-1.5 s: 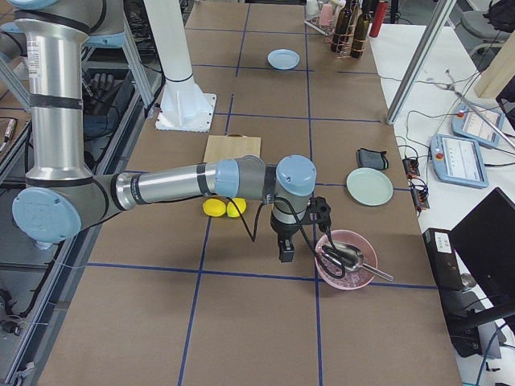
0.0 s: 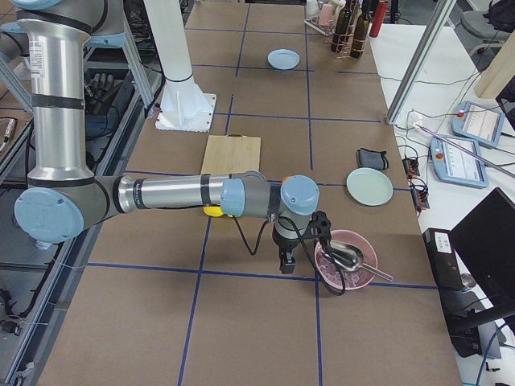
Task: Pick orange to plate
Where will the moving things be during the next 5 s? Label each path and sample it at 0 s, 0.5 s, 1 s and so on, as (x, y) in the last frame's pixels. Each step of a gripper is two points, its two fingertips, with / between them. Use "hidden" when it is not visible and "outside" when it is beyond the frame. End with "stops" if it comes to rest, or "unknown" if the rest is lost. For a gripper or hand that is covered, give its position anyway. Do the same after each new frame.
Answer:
light blue plate: (283, 59) (283, 59) (283, 59) (283, 59) (283, 59) (282, 61) (281, 65) (278, 84) (276, 104) (275, 111) (274, 114)
robot's left gripper: outside (291, 12)/(288, 18) (288, 34)/(286, 40) (283, 45)/(281, 51) (281, 50)/(279, 55) (280, 53)/(278, 57) (281, 58)/(281, 58) (283, 72)/(283, 72) (274, 98)/(274, 98) (272, 105)/(272, 105) (273, 98)/(273, 100)
robot's right gripper: (279, 240)/(283, 268) (279, 237)/(284, 266) (280, 236)/(284, 264) (280, 235)/(285, 263) (280, 235)/(285, 262) (280, 235)/(285, 262) (280, 232)/(285, 259) (282, 218)/(286, 246) (281, 215)/(286, 243) (280, 214)/(286, 241) (283, 199)/(287, 223)

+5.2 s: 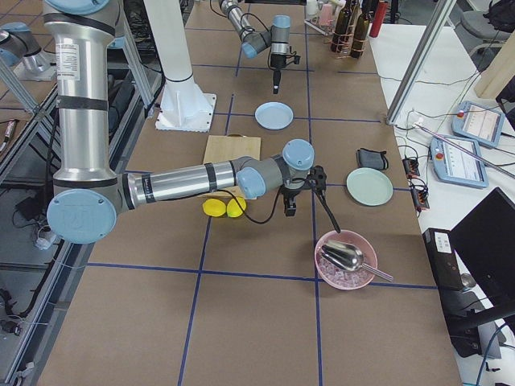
orange: hidden hidden hidden (291, 186) (291, 186) (291, 186) (289, 175) (285, 149) (281, 123) (278, 109) (277, 112)
robot's left gripper: (274, 95)/(273, 97) (274, 93)/(273, 95) (274, 93)/(273, 95) (274, 93)/(274, 95) (274, 93)/(273, 95) (274, 93)/(274, 95) (275, 91)/(274, 92) (278, 76)/(277, 76) (282, 66)/(280, 67) stops
robot's right gripper: (285, 189)/(287, 212) (289, 174)/(290, 194) (286, 173)/(287, 191) (289, 172)/(290, 190) (291, 176)/(292, 194) (290, 178)/(290, 195) (291, 172)/(292, 185) (289, 129)/(288, 143) (282, 104)/(280, 117) (277, 105)/(275, 117) (276, 108)/(274, 120)

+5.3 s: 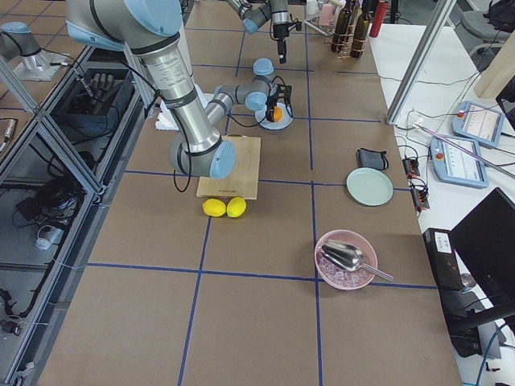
robot's left gripper: (282, 65)/(279, 66) (282, 65)/(280, 65) (288, 54)/(284, 58) (296, 31)/(290, 37) (299, 4)/(293, 10) outside outside outside outside stops
robot's right gripper: (275, 109)/(272, 121) (274, 101)/(271, 117) (287, 104)/(284, 122) (303, 151)/(304, 172) (310, 195)/(314, 219) (308, 225)/(315, 251) (301, 232)/(309, 260) (300, 232)/(308, 259) (302, 230)/(310, 257) (301, 231)/(309, 258) (298, 233)/(306, 260)

